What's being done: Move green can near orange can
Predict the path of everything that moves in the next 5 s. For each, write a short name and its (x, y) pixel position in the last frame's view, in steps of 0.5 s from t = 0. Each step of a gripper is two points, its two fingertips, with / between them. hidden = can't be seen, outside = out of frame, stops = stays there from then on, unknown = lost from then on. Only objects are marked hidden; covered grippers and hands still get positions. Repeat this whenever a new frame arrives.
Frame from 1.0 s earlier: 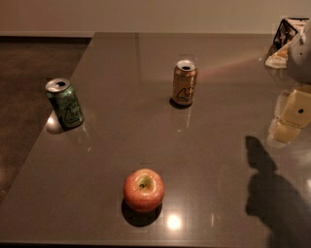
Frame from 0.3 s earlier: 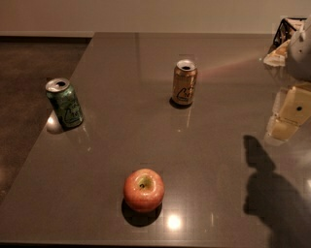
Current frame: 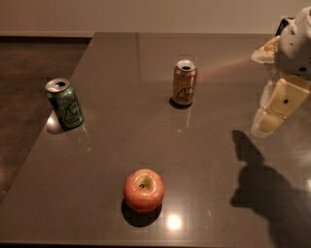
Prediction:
robot gripper: (259, 134)/(252, 58) (223, 120)/(221, 49) (190, 108)/(194, 43) (156, 104)/(164, 43) (127, 104)/(137, 47) (101, 107)/(113, 52) (81, 112)/(95, 60) (67, 116)/(83, 66) (53, 120)/(70, 73) (49, 119)/(65, 81) (51, 111)/(62, 90)

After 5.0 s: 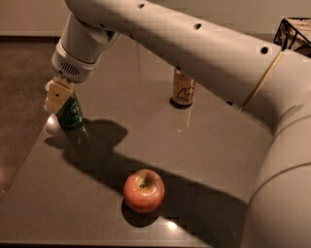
green can: (65, 103) (72, 99) (98, 93) (125, 91) (149, 93) (170, 93) (183, 92) (192, 91) (199, 91) (205, 90) (206, 92)
orange can: (185, 83) (185, 83) (185, 83) (185, 83) (185, 83) (185, 82) (186, 81) (189, 79) (192, 79) (195, 79) (195, 80)
robot gripper: (51, 111)/(62, 90) (60, 103)/(70, 84) (86, 96)/(95, 78) (115, 94)/(123, 76) (140, 94)/(146, 77) (160, 94)/(167, 77) (174, 92)/(179, 75) (182, 91)/(187, 74) (190, 91)/(195, 74) (194, 91)/(200, 73) (193, 95)/(201, 71)

